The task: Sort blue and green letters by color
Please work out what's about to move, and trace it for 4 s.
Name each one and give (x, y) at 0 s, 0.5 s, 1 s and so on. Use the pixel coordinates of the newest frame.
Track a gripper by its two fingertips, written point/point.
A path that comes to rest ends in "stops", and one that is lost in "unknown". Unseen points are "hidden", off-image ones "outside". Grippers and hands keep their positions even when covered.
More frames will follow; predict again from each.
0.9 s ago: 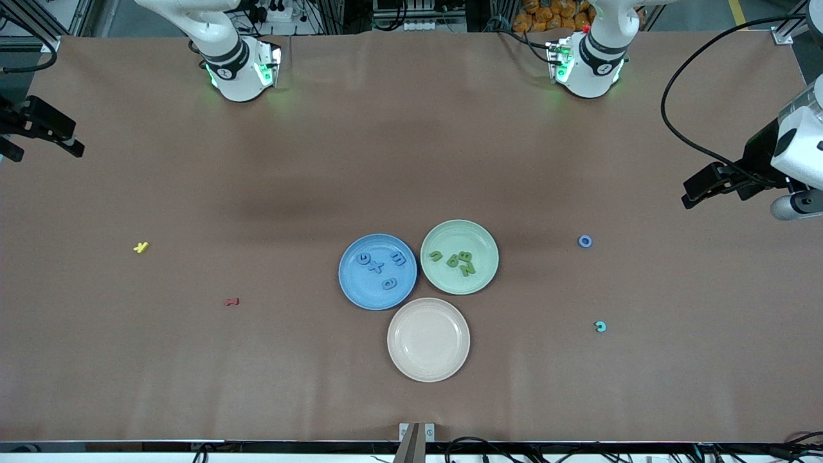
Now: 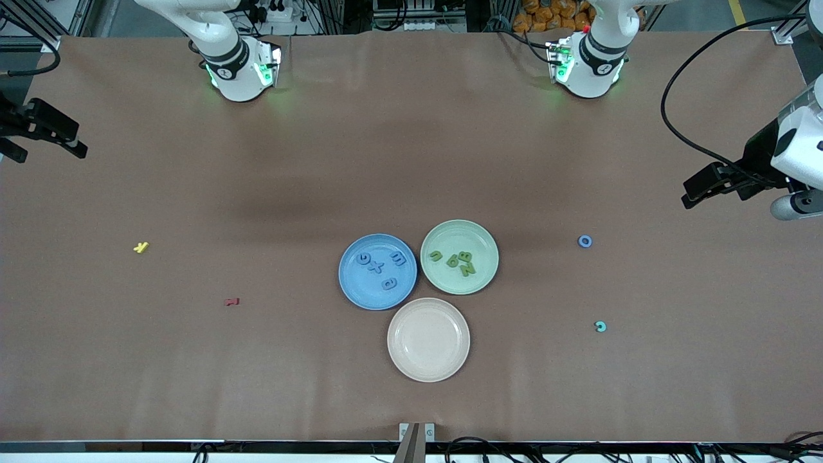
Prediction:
robot's left gripper: (686, 206)/(736, 197) (686, 206)/(737, 197) (689, 202)/(740, 193) (689, 188)/(740, 179) (689, 183)/(741, 174) (688, 183)/(739, 174) (689, 184)/(740, 175) (687, 188)/(738, 178) (684, 201)/(734, 192)

